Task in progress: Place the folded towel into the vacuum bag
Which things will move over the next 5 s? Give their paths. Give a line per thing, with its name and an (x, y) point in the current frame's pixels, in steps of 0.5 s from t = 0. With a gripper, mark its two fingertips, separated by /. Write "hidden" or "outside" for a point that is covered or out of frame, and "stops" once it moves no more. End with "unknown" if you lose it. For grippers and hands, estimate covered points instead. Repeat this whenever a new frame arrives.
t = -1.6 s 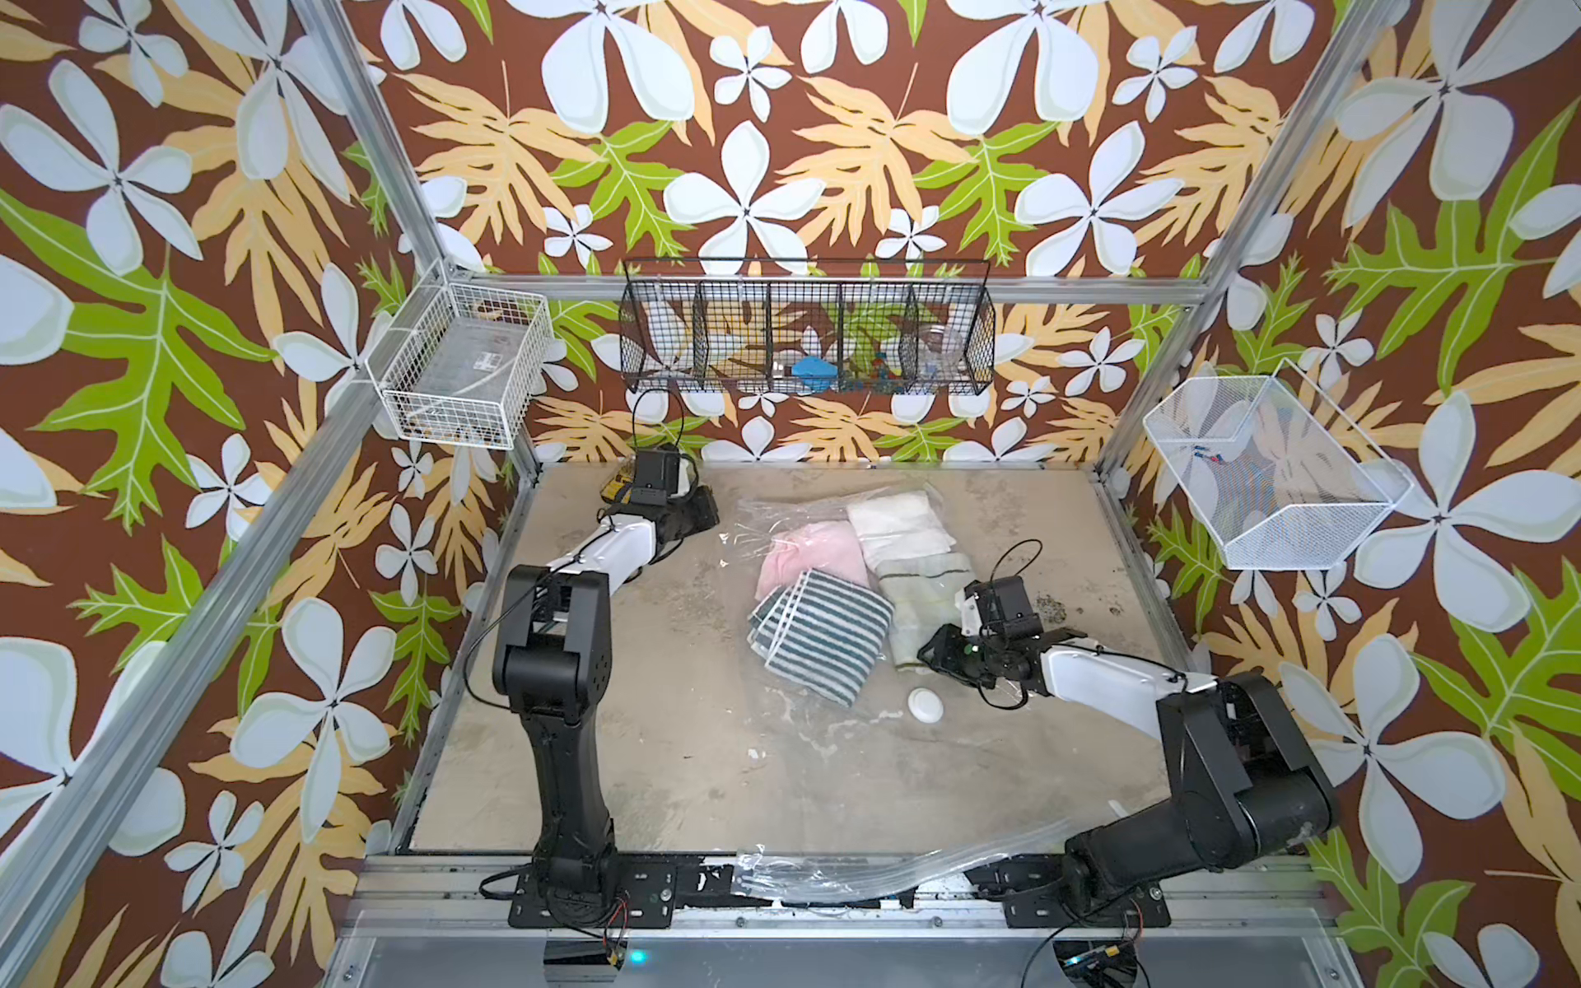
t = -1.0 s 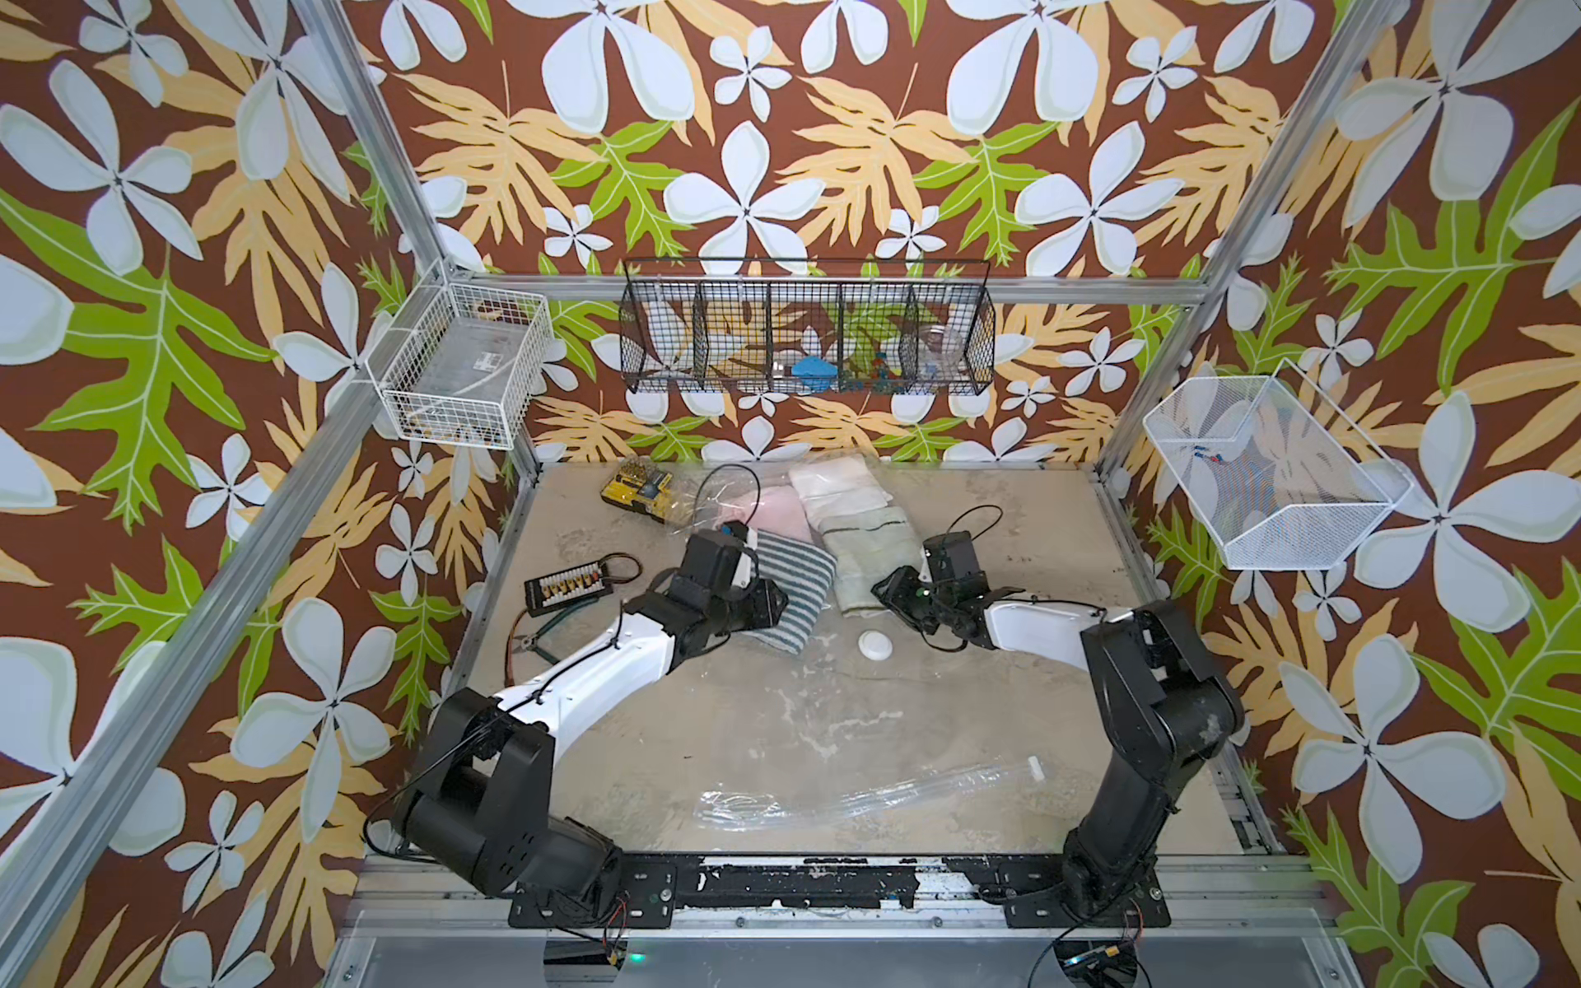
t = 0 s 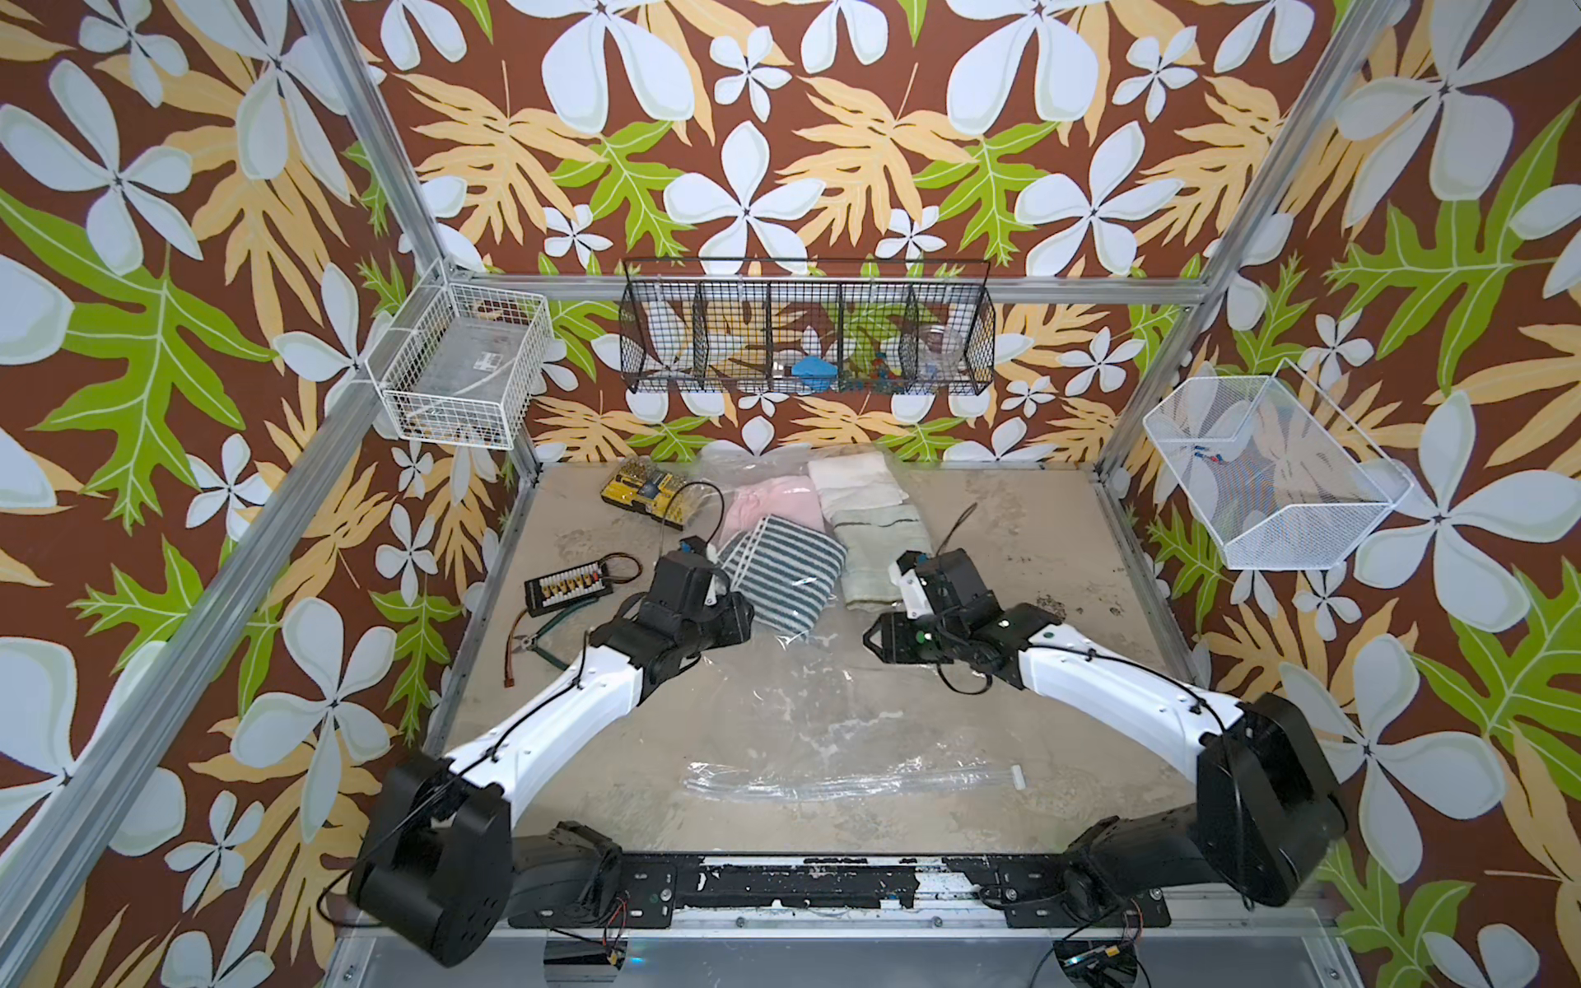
robot's left gripper: (723, 617)/(750, 612) (684, 717)/(716, 699) (711, 734)/(718, 730) (701, 721)/(702, 720) (660, 672)/(682, 658) (753, 648)/(780, 647) (797, 673)/(821, 675) (836, 681)/(861, 695) (872, 737)/(891, 780) (857, 720)/(872, 758) (860, 731)/(873, 773)
robot's right gripper: (861, 640)/(883, 640) (744, 597)/(762, 594) (737, 593)/(753, 591) (737, 576)/(750, 578) (837, 612)/(862, 611) (979, 682)/(1026, 704) (962, 717)/(1002, 744) (939, 688)/(957, 706) (930, 662)/(943, 681) (927, 662)/(938, 681) (928, 643)/(938, 662)

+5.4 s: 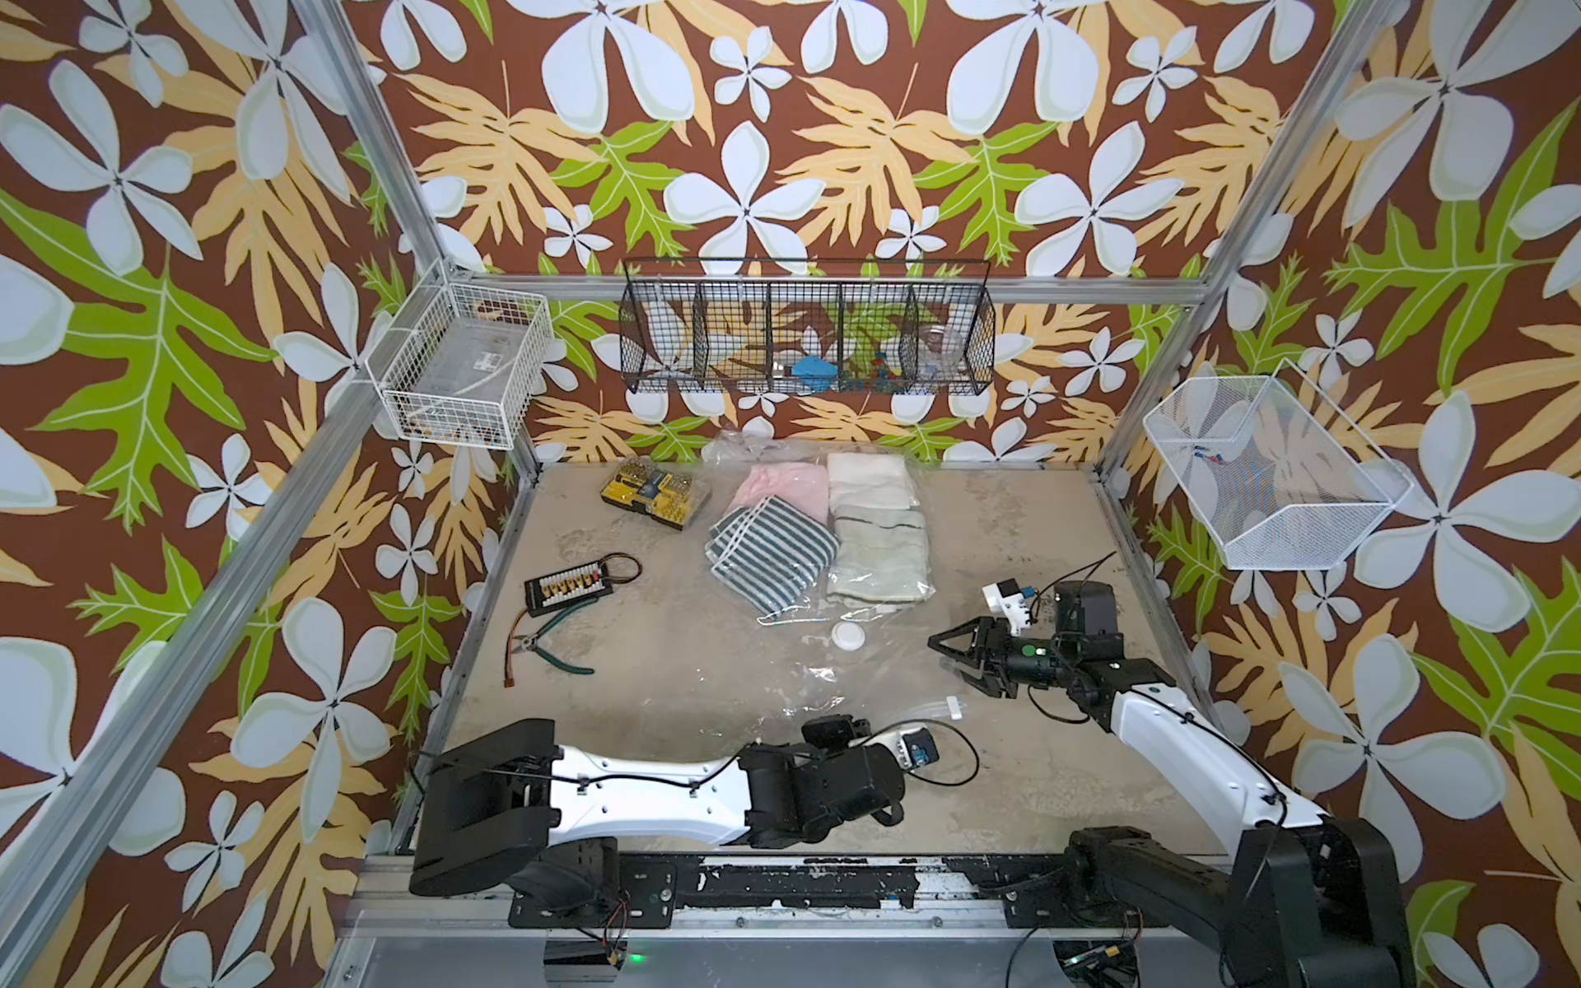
clear plastic vacuum bag: (810, 610) (803, 592) (800, 585) (800, 585) (800, 581) (800, 574) (800, 567) (800, 566) (801, 572) (805, 579) (808, 586)
robot's left gripper: (861, 721)/(862, 724) (849, 628)/(850, 630) (851, 614)/(852, 615) (855, 621)/(855, 622) (852, 617)/(853, 618) (864, 588)/(883, 619) (913, 597)/(922, 623) (923, 611)/(924, 613) (903, 621)/(905, 626) (884, 629)/(886, 634) (869, 625)/(870, 630)
robot's right gripper: (929, 642)/(939, 661) (978, 601)/(1006, 608) (967, 608)/(992, 587) (932, 600)/(943, 579) (932, 590)/(933, 589) (924, 602)/(924, 601) (919, 617)/(919, 616) (920, 619)/(920, 618) (924, 631)/(924, 630) (936, 626)/(936, 625) (960, 605)/(960, 605)

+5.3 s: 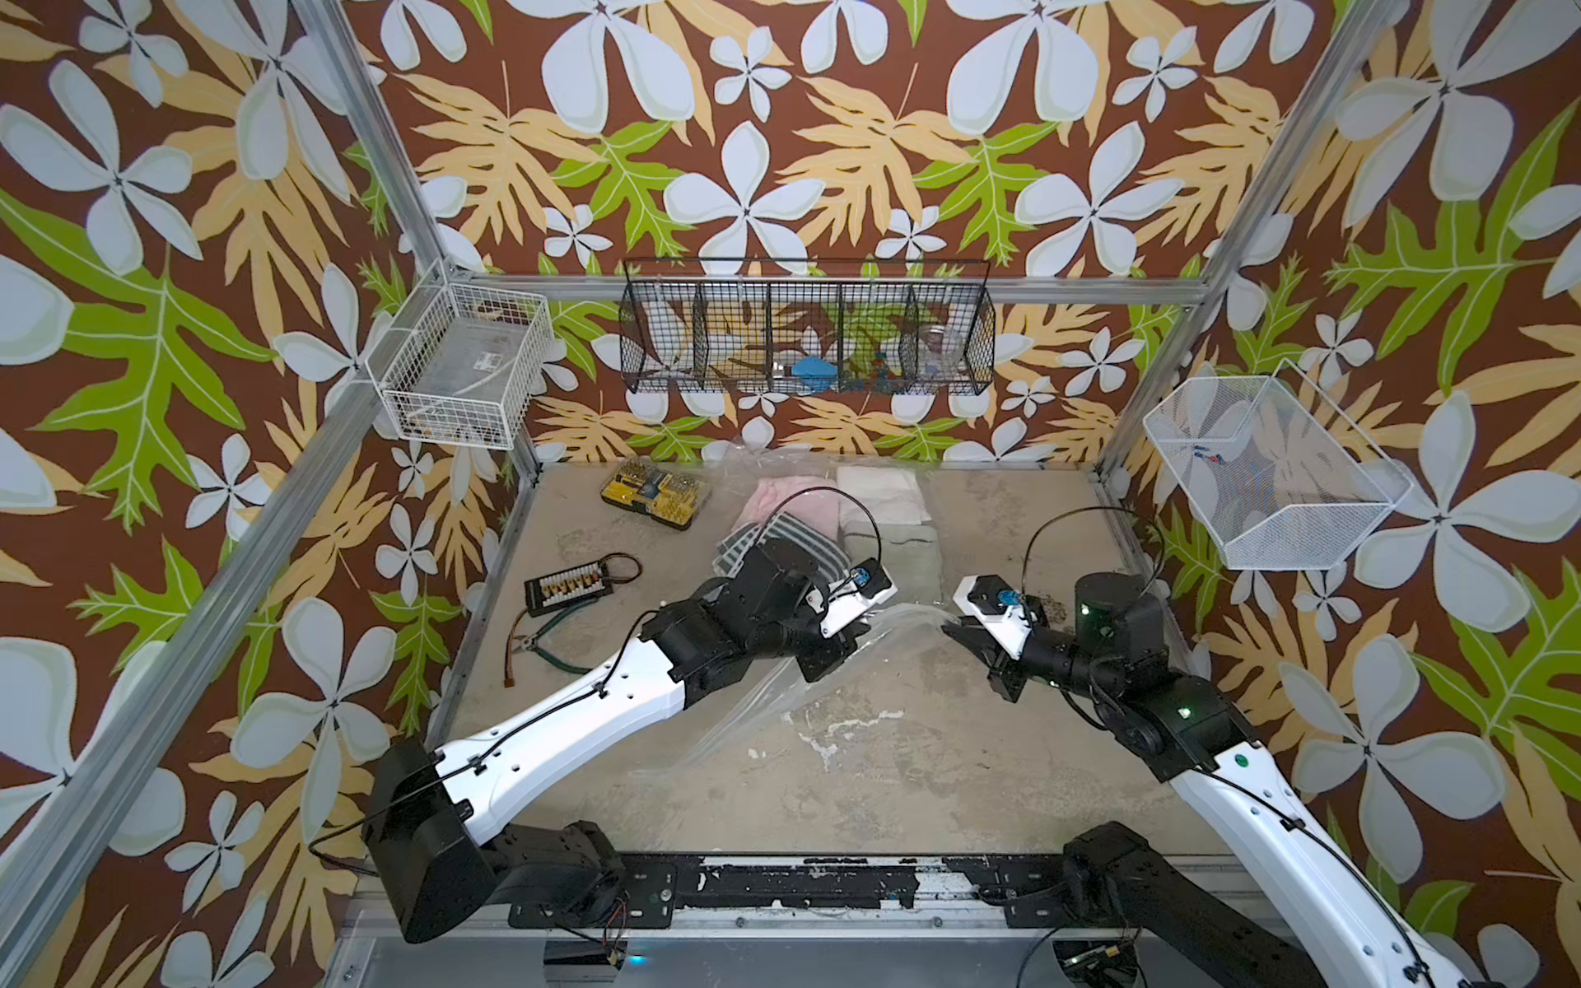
clear plastic vacuum bag: (810, 590) (810, 583) (810, 583) (816, 584) (831, 585) (843, 582) (859, 575) (875, 575) (891, 578) (907, 593) (923, 655)
striped folded towel: (781, 563) (778, 563) (778, 563) (783, 565) (793, 570) (805, 575) (824, 577) (834, 583) (843, 588) (850, 594) (854, 597)
pink folded towel: (790, 511) (790, 511) (790, 511) (790, 513) (793, 517) (797, 521) (808, 523) (816, 526) (824, 529) stops
pale green folded towel: (892, 563) (892, 563) (892, 563) (895, 563) (903, 562) (910, 559) (925, 554) (936, 556) (944, 558) (952, 561) (957, 561)
robot's left gripper: (865, 624)/(868, 629) (877, 634)/(879, 638) (875, 635)/(877, 639) (877, 640)/(879, 645) (862, 639)/(865, 644) (855, 642)/(858, 647) (842, 657)/(845, 662) (827, 672)/(830, 677) (816, 679)/(819, 683) (828, 691)/(831, 696) (842, 653)/(860, 675)
robot's right gripper: (940, 629)/(943, 624) (920, 640)/(928, 621) (927, 629)/(937, 609) (950, 614)/(950, 613) (985, 586)/(986, 585) (1003, 552)/(1003, 551) (1032, 515)/(1033, 514) (1056, 485)/(1057, 485) (1059, 477)/(1060, 477) (1055, 434)/(1088, 422) (929, 565)/(955, 562)

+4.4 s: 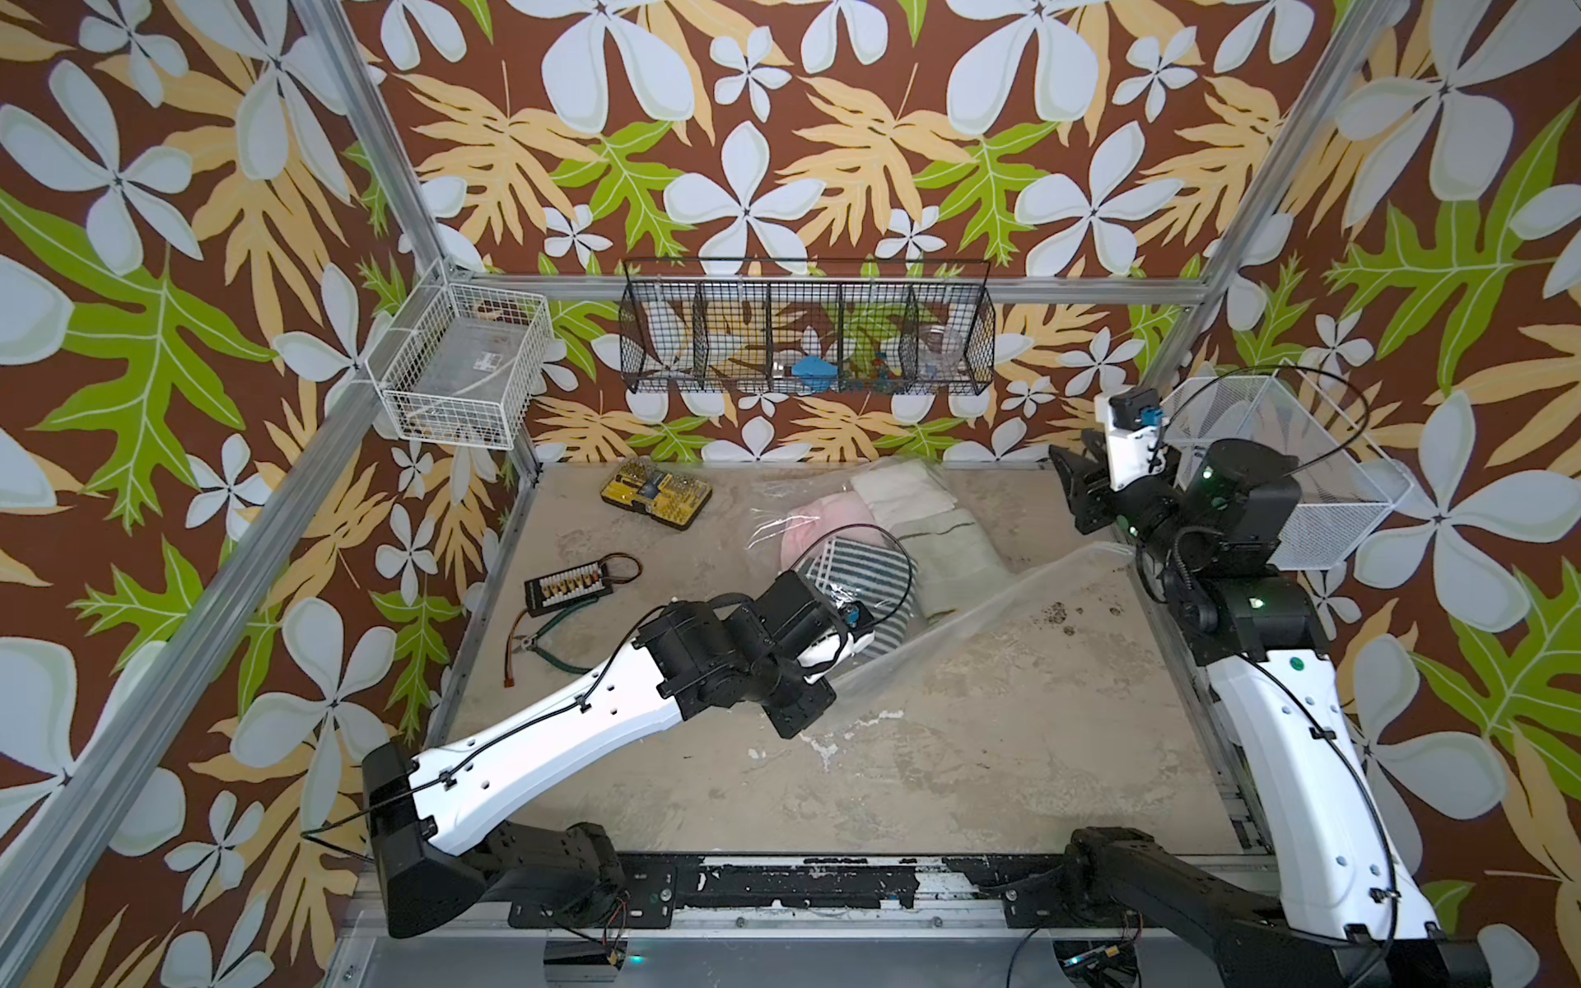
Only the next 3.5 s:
clear plastic vacuum bag: (904, 580) (920, 642) (912, 660) (857, 635) stops
striped folded towel: (850, 593) (853, 596) (848, 589) (821, 555) stops
robot's left gripper: (819, 693)/(821, 698) (837, 655)/(856, 678) (806, 635)/(828, 653) (793, 630)/(815, 647) (687, 607)/(735, 618) (576, 604)/(640, 585) (591, 611)/(654, 601) (571, 615)/(633, 598)
robot's right gripper: (1052, 447)/(1082, 434) (959, 524)/(985, 520) (858, 648)/(882, 646) (804, 607)/(826, 604) (934, 624)/(989, 609) (1011, 612)/(1071, 617) (1004, 611)/(1066, 613) (1003, 601)/(1065, 602)

